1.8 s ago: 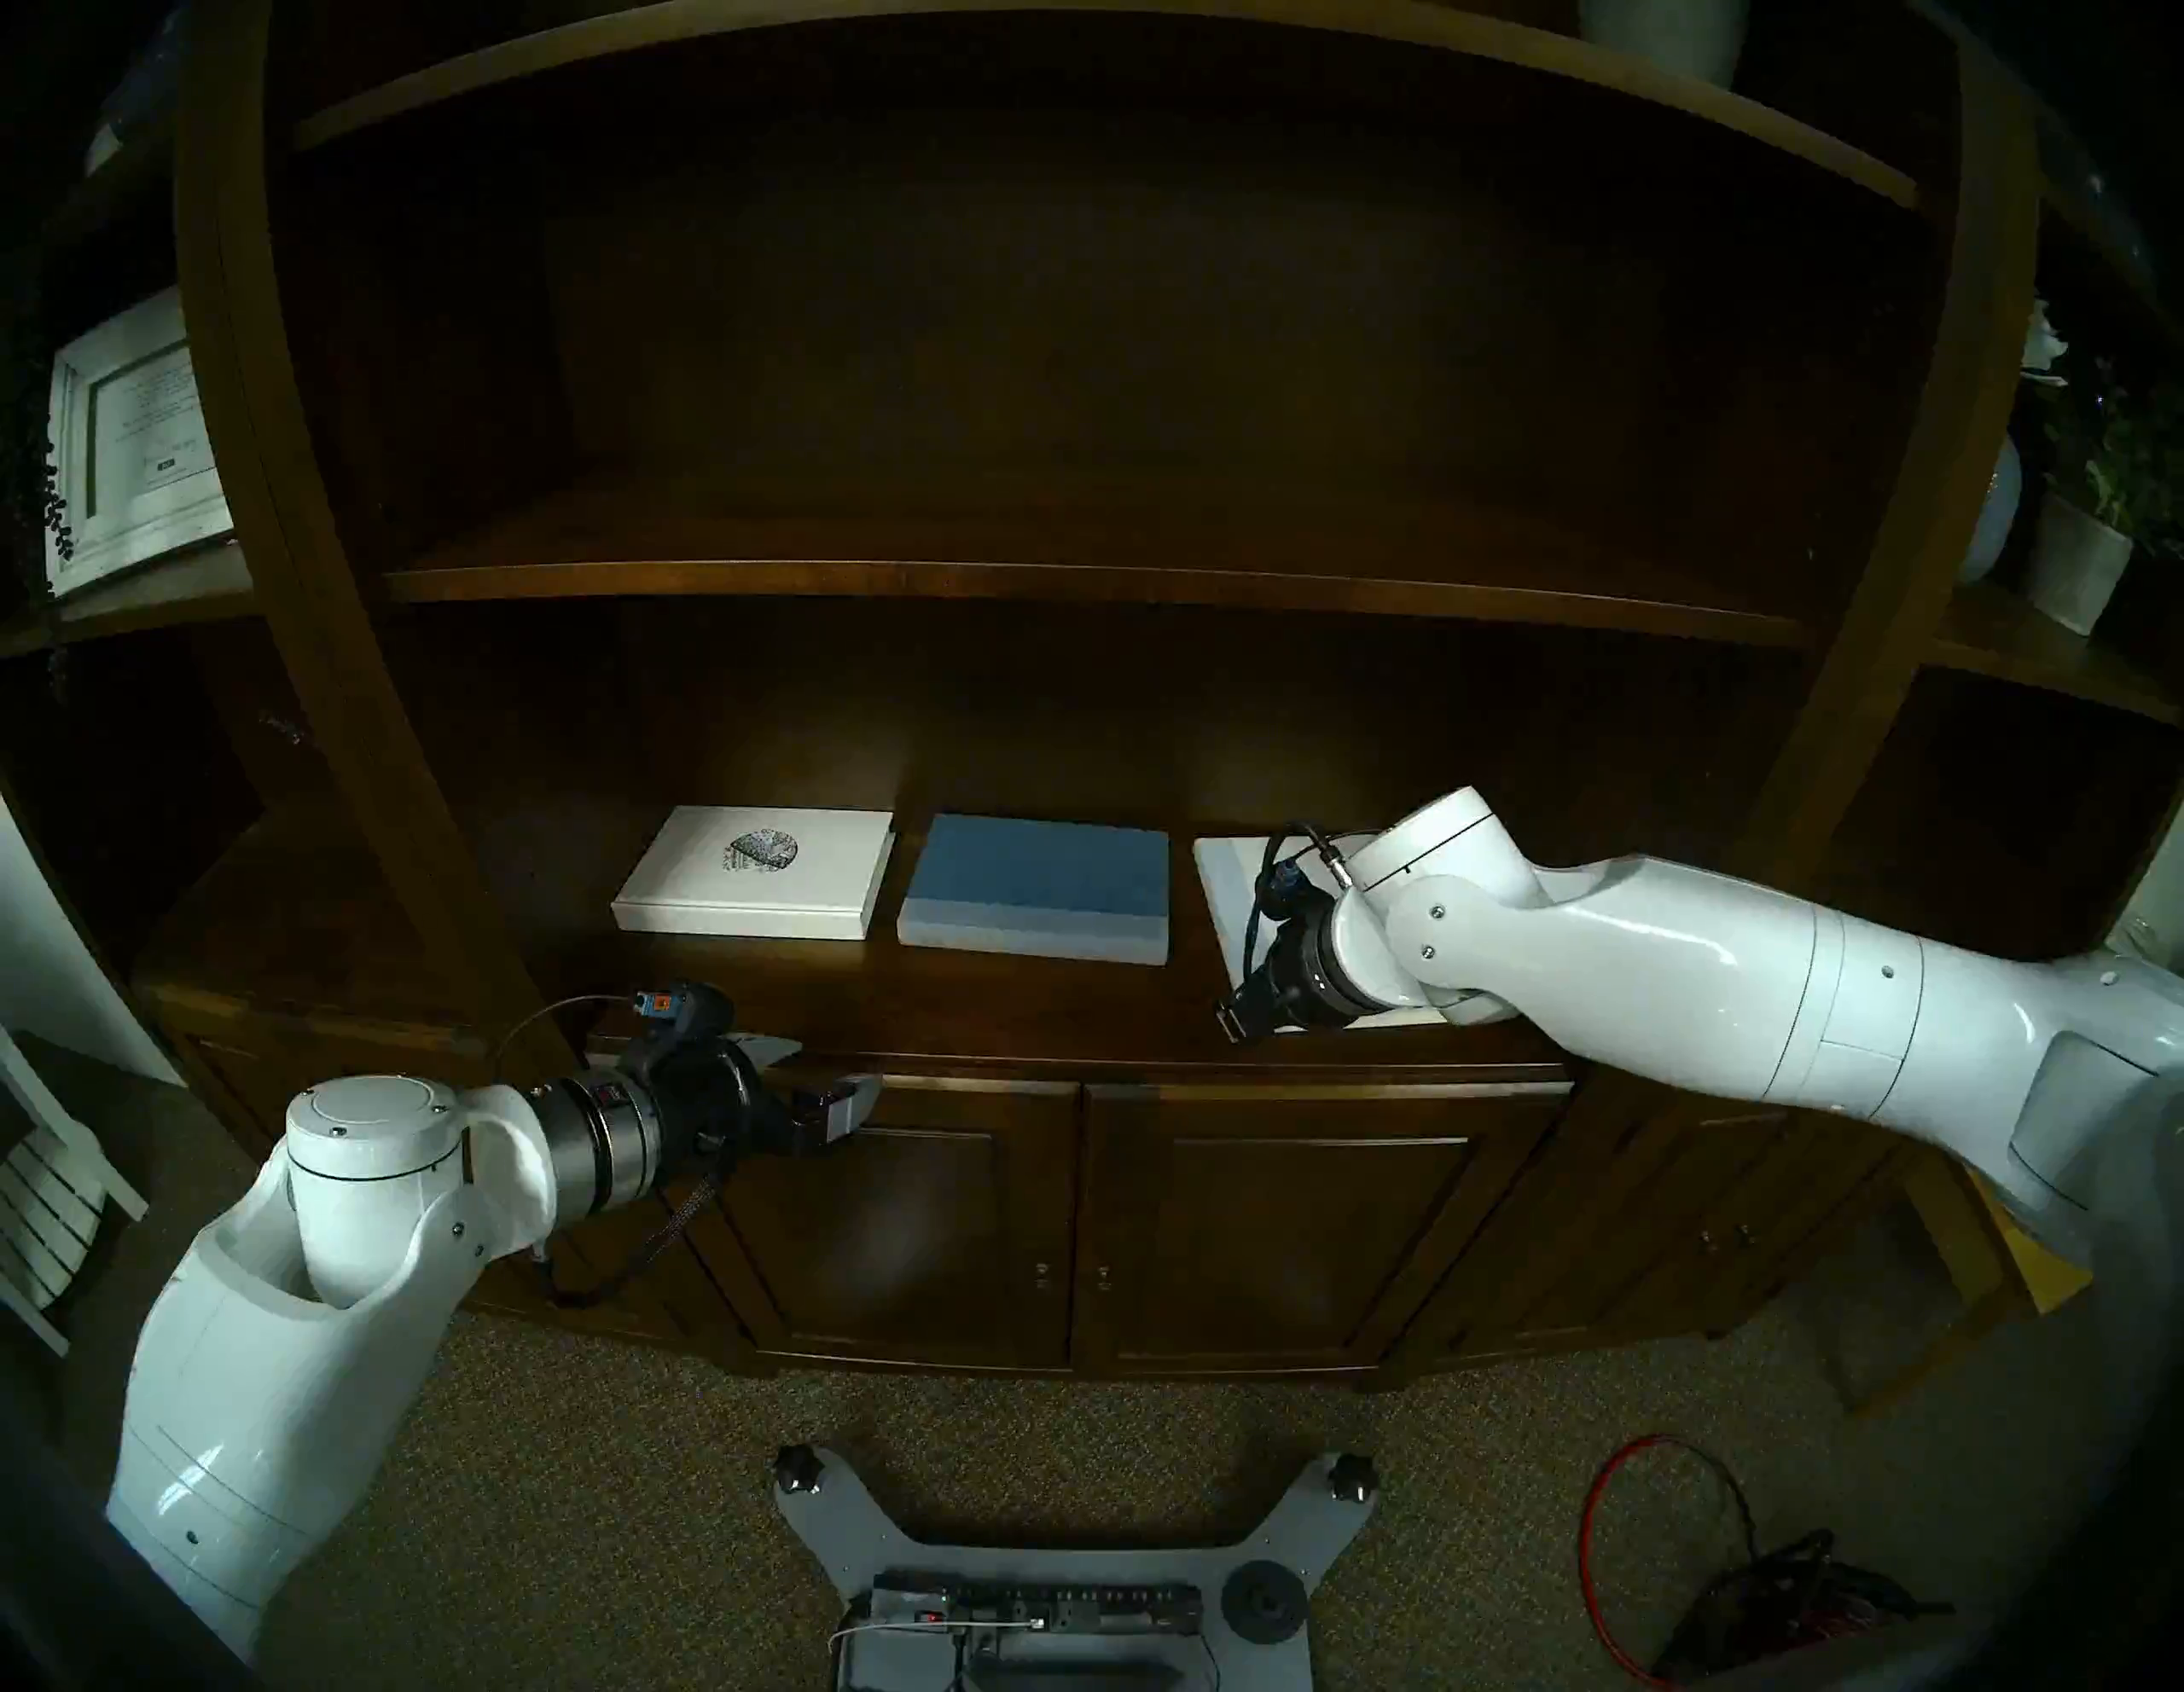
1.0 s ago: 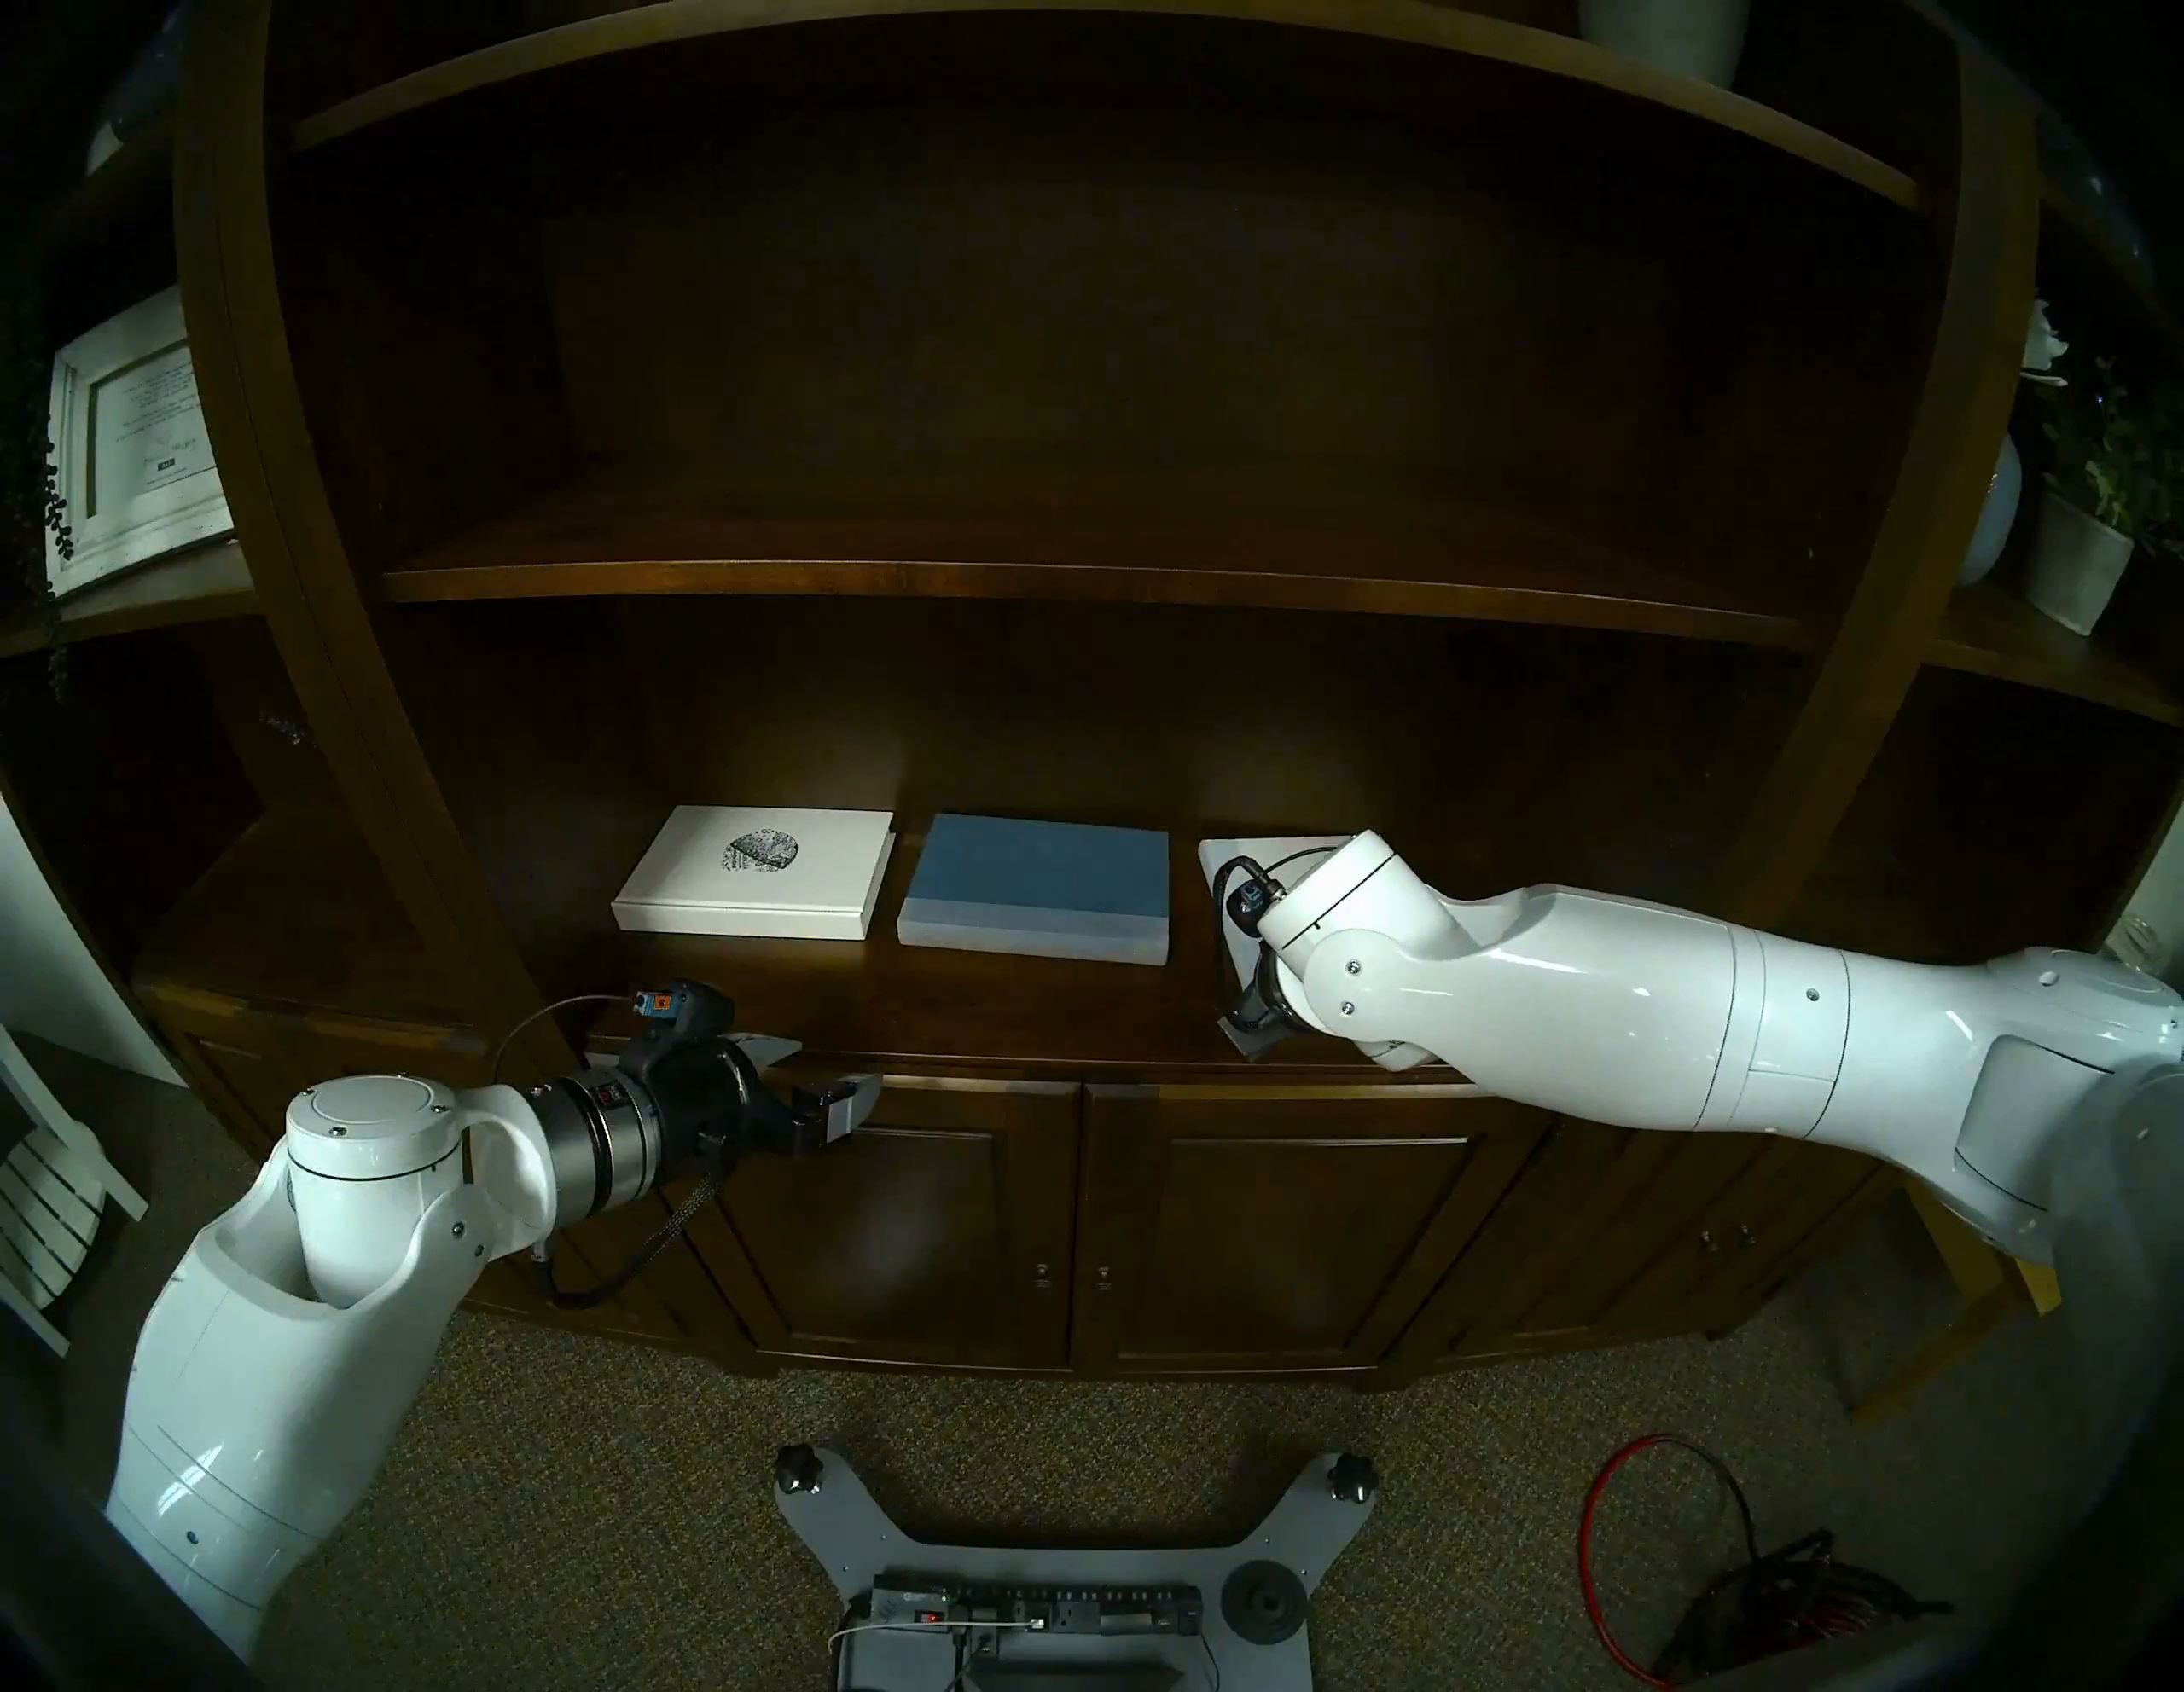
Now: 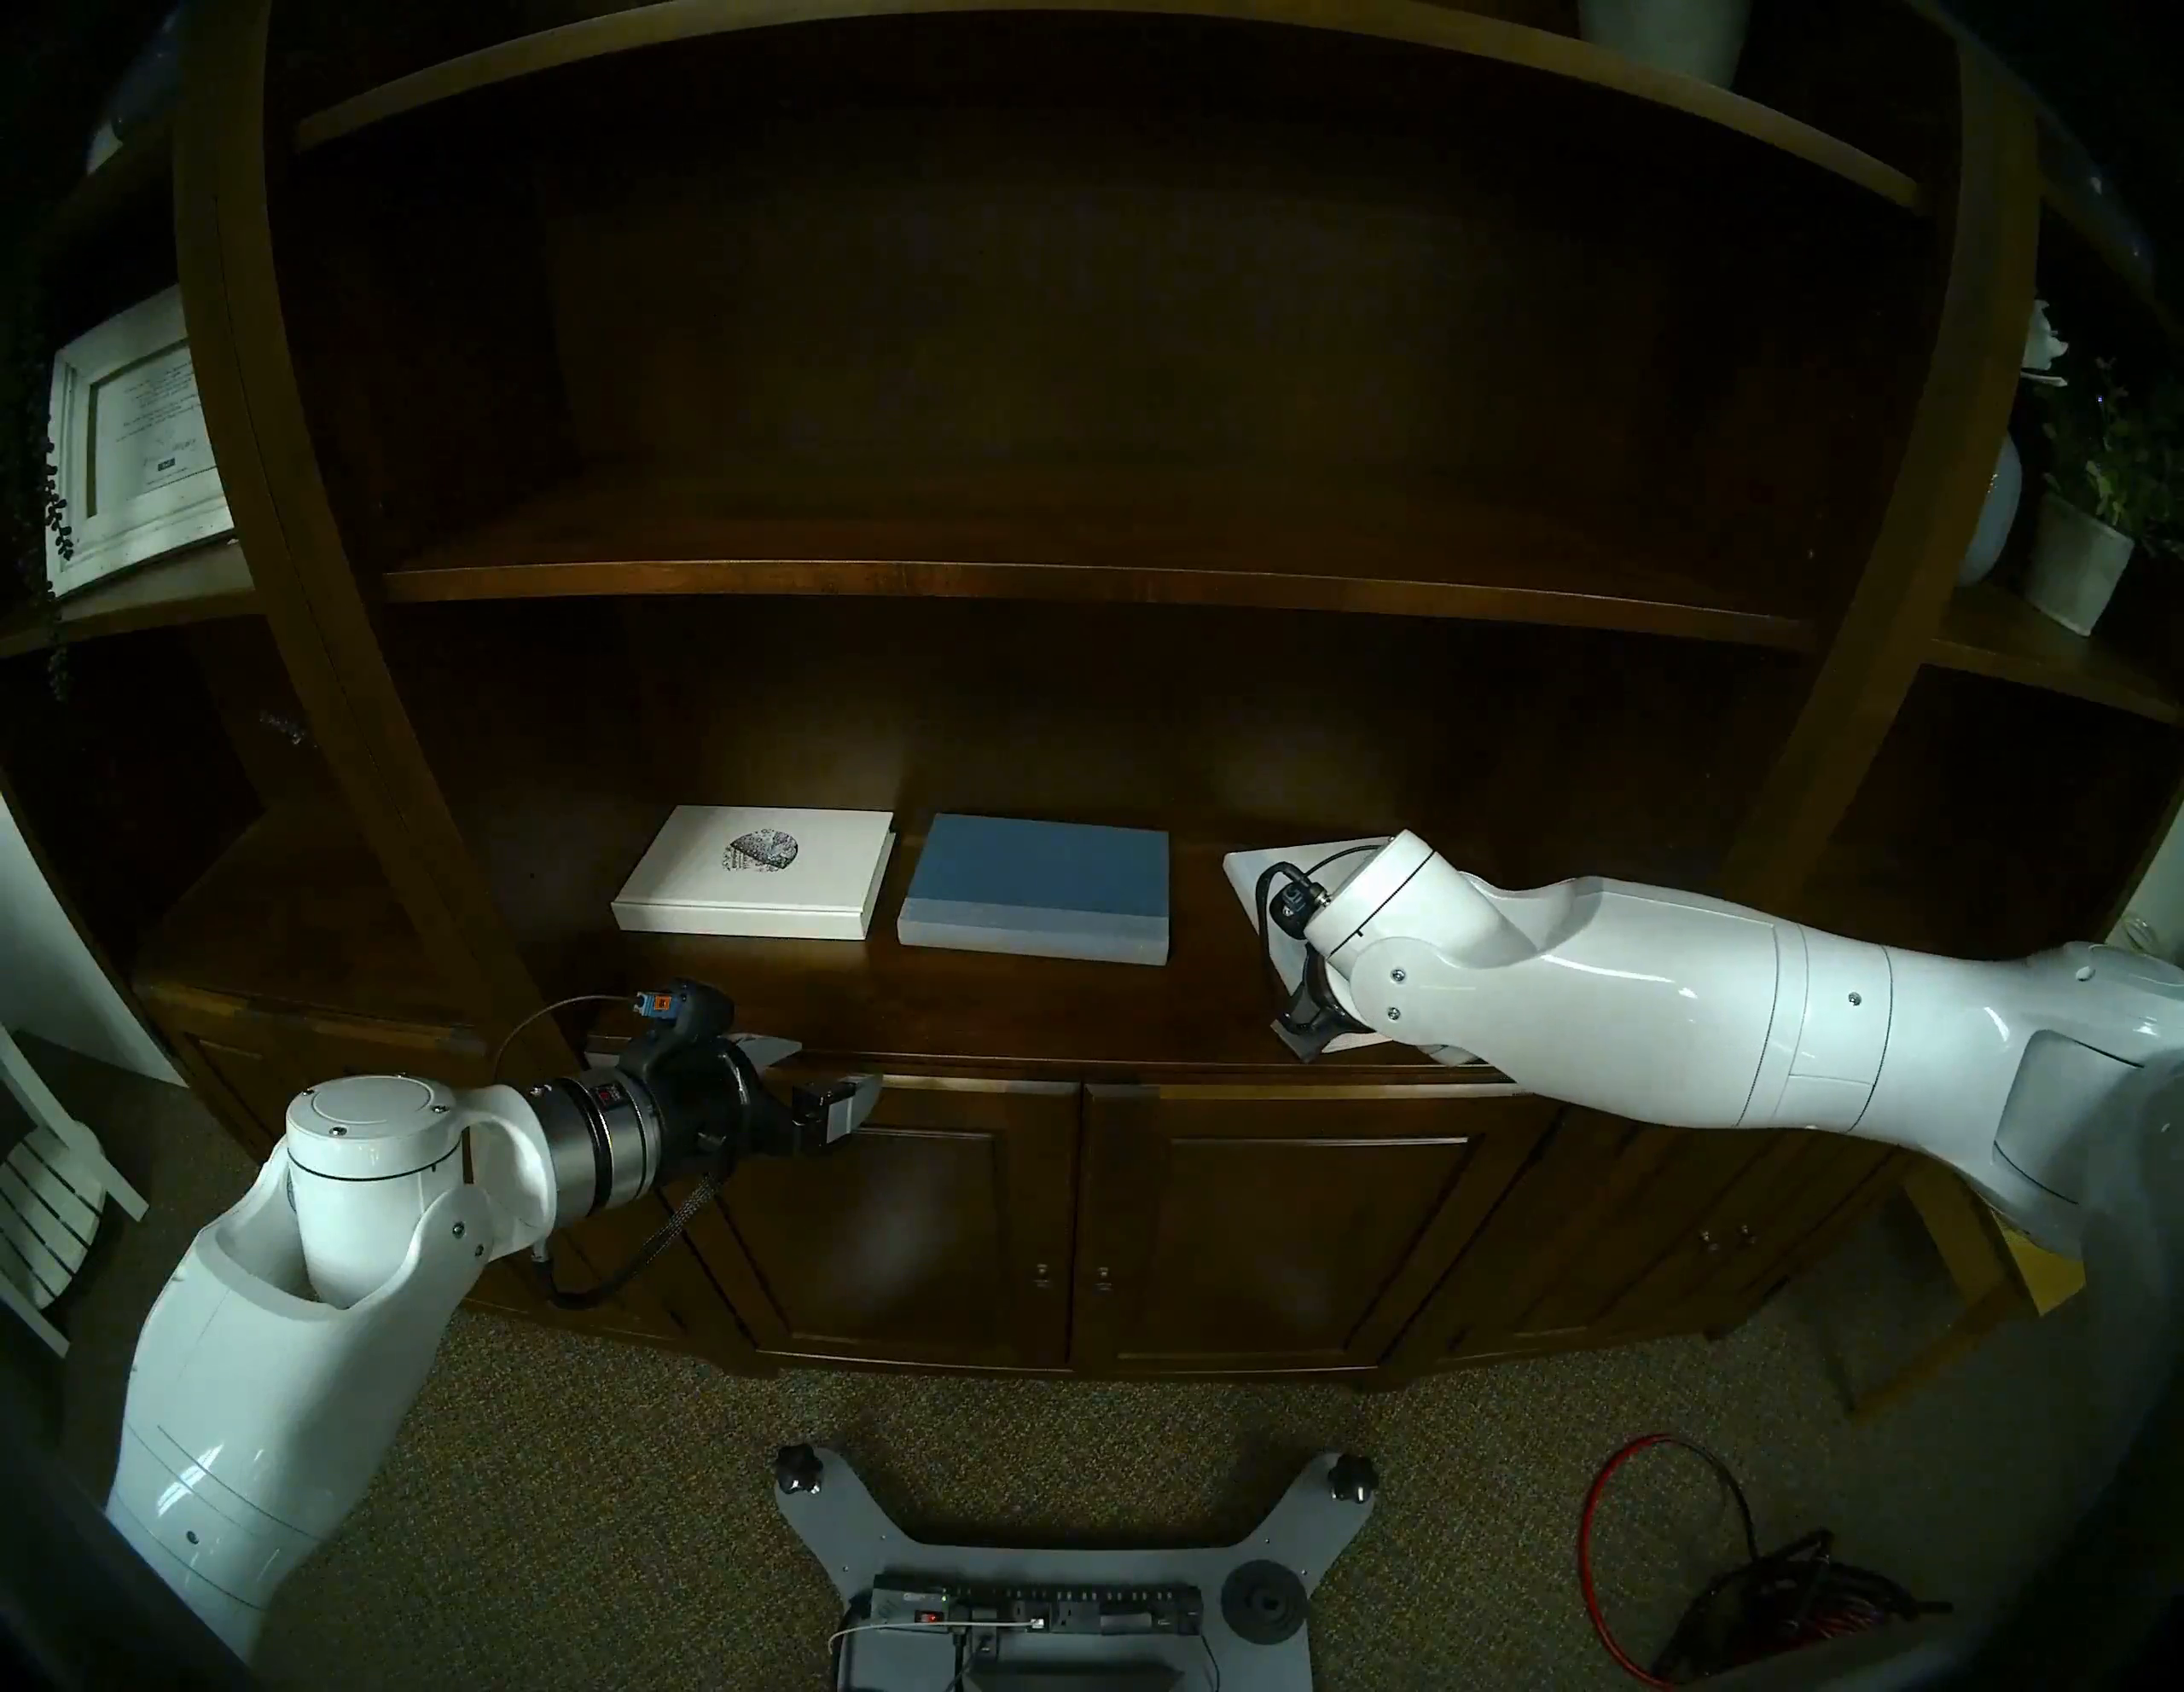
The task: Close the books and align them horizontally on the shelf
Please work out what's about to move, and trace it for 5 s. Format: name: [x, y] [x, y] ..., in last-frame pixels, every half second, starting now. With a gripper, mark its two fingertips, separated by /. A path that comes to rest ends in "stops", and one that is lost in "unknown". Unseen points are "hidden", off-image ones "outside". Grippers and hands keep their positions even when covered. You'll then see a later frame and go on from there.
robot's right gripper: [1370, 954]/[1301, 1021] [1414, 957]/[1345, 1026] [1434, 954]/[1366, 1026] [1420, 920]/[1344, 988] [1444, 884]/[1355, 927] [1376, 870]/[1289, 897] [1353, 836]/[1269, 857] [1335, 833]/[1253, 853] [1330, 860]/[1247, 883] [1335, 879]/[1251, 901] [1332, 859]/[1247, 871]

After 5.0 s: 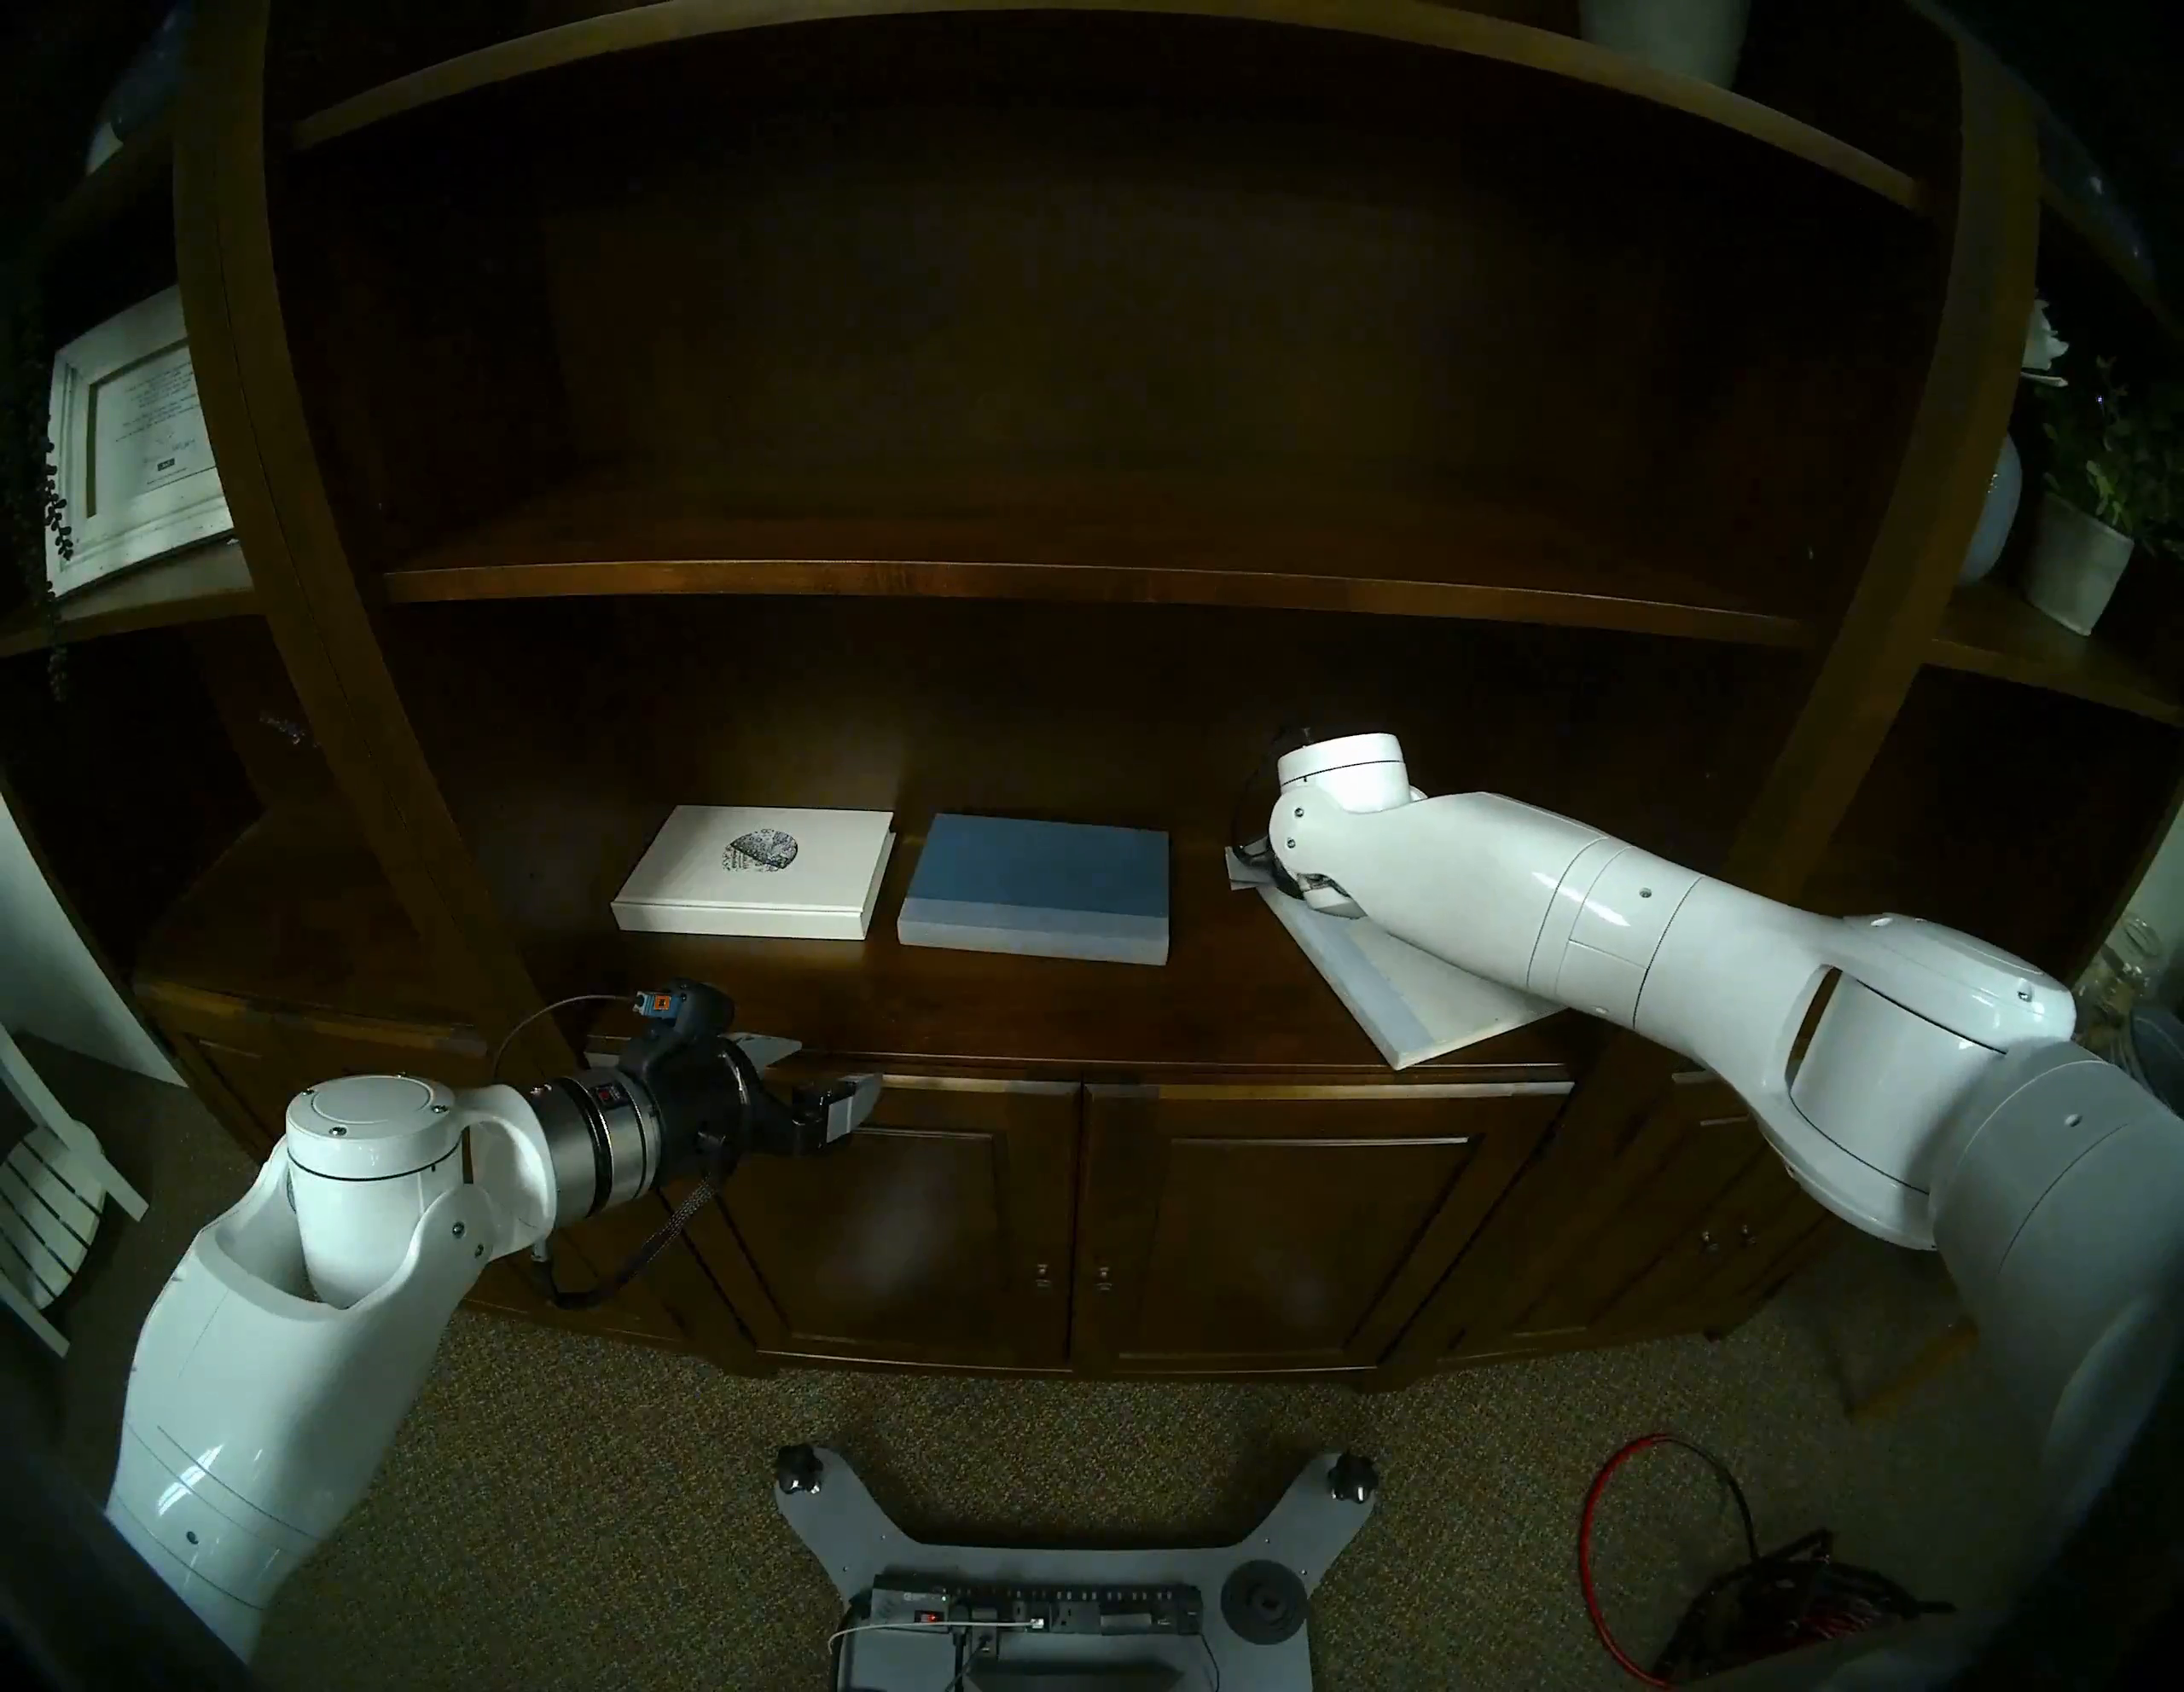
white book with pale blue spine: [1409, 942] [1409, 942] [1409, 942] [1409, 942] [1405, 944] [1381, 954] [1357, 965] stops
robot's right gripper: [1332, 859]/[1247, 871] [1334, 857]/[1254, 862] [1314, 855]/[1234, 865] [1314, 858]/[1235, 870] [1314, 864]/[1236, 872] [1283, 883]/[1206, 892] [1236, 914]/[1159, 925] [1226, 938]/[1147, 955] [1197, 921]/[1115, 944] [1254, 952]/[1166, 985] [1325, 1001]/[1231, 1041]

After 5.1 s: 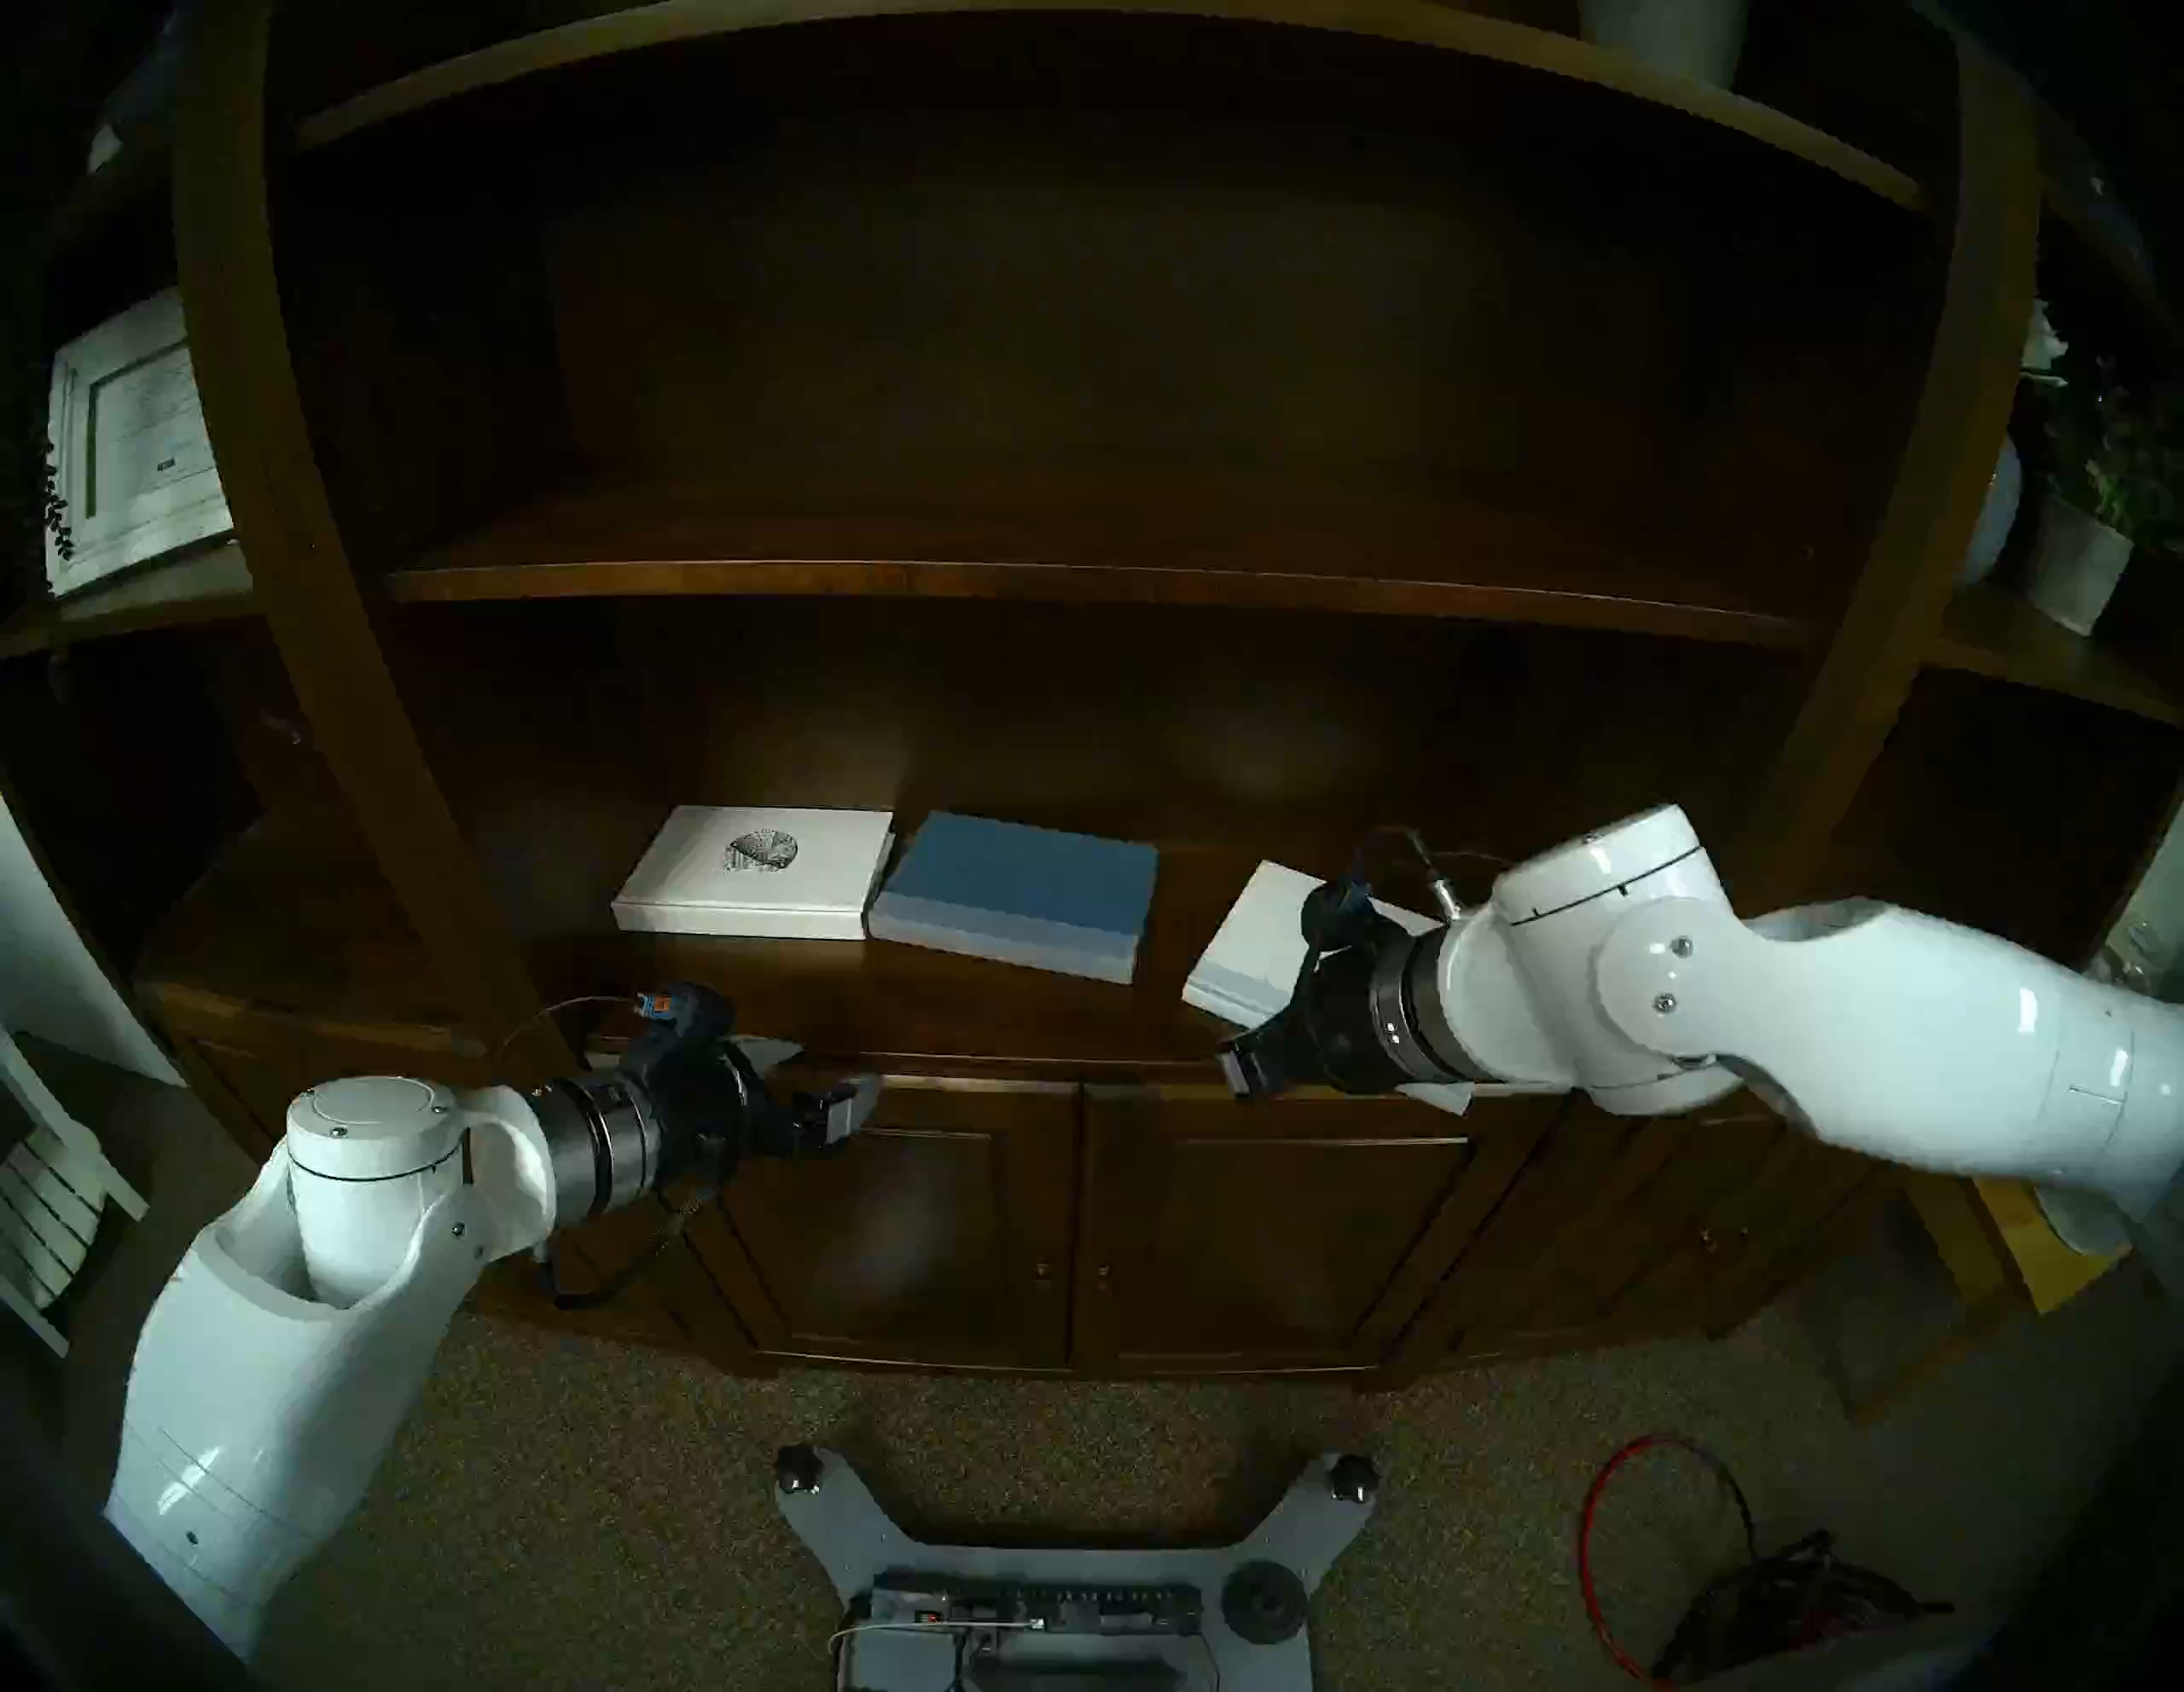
robot's right gripper: [1343, 1016]/[1246, 1057] [1478, 1082]/[1368, 1113] [1601, 1071]/[1491, 1069] [1564, 1064]/[1464, 1056] [1513, 1068]/[1422, 1073] [1484, 1054]/[1393, 1076] [1456, 1042]/[1364, 1072] [1464, 1038]/[1370, 1070] [1483, 1007]/[1386, 1035] [1450, 972]/[1345, 999] [1326, 1007]/[1218, 1029]

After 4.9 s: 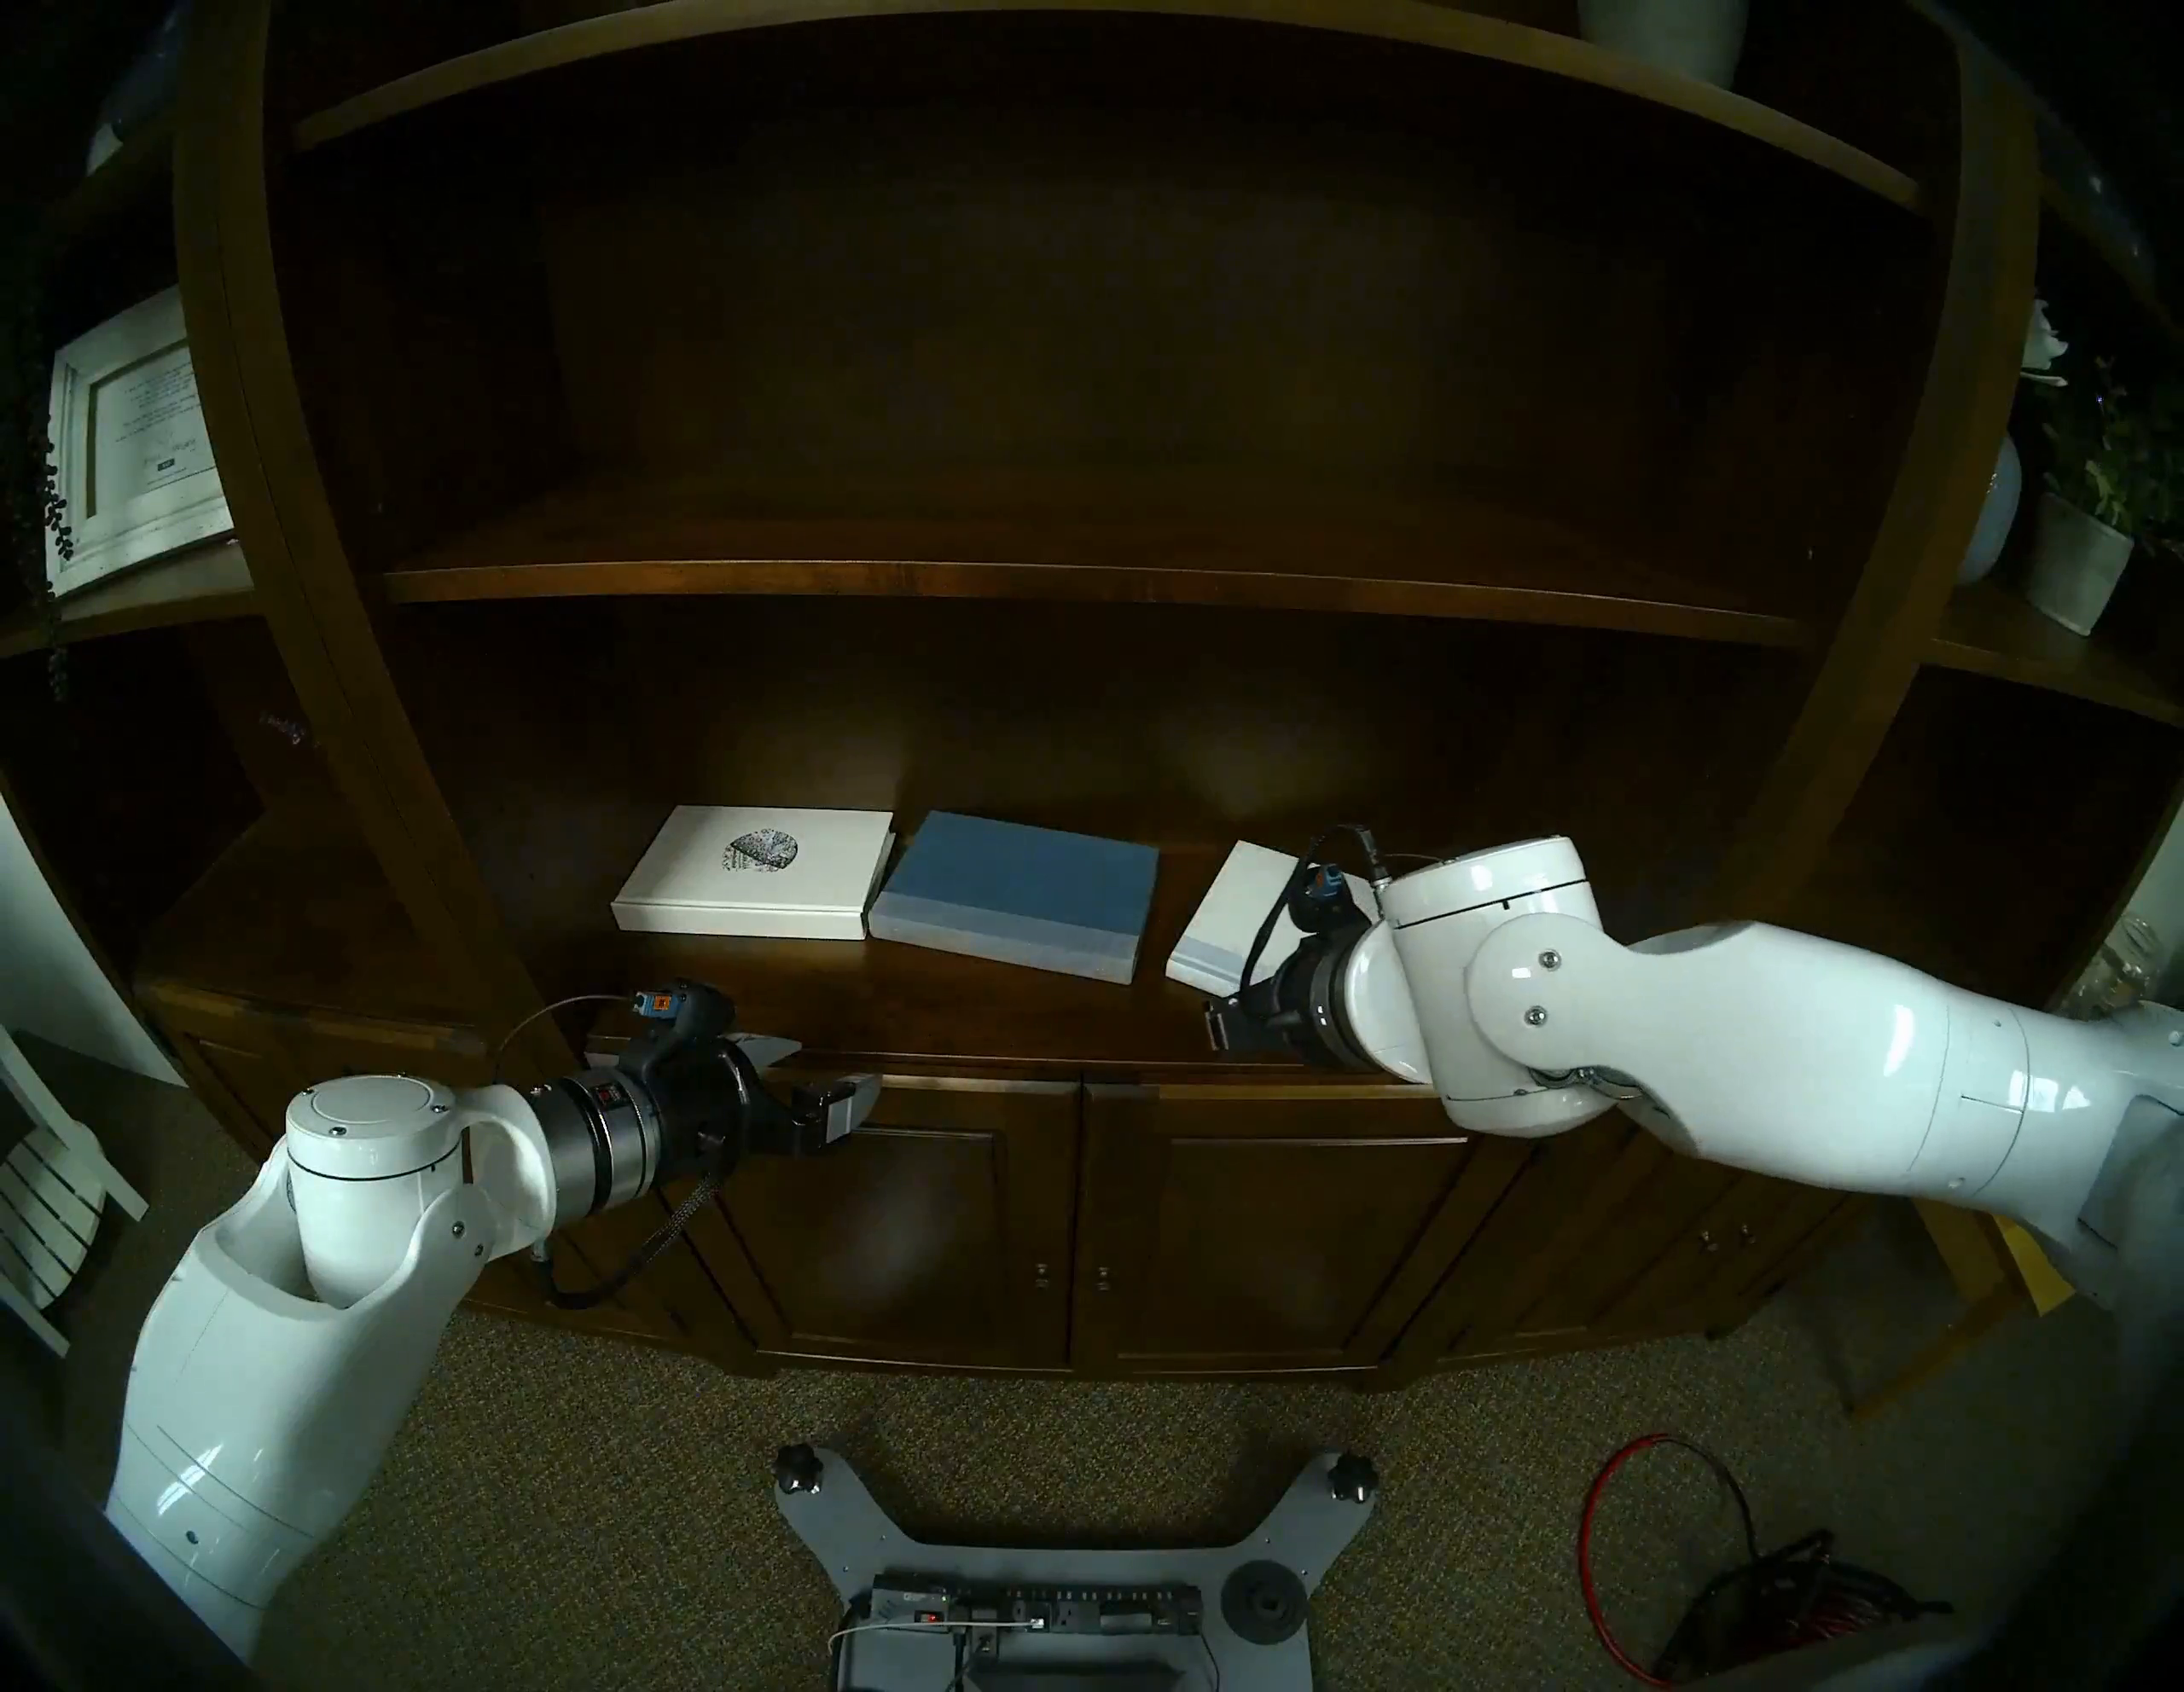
white book with pale blue spine: [1327, 952] [1327, 952] [1327, 952] [1328, 947] [1330, 926] [1325, 917] stops
robot's right gripper: [1345, 1002]/[1238, 1025] [1309, 1035]/[1200, 1045] [1357, 1037]/[1250, 1039] [1388, 1040]/[1286, 1032] [1402, 1017]/[1306, 1007] [1398, 979]/[1304, 980] [1405, 984]/[1308, 993] [1320, 996]/[1215, 1011] [1239, 982]/[1140, 995] [1181, 972]/[1088, 991] [1200, 974]/[1105, 1000]

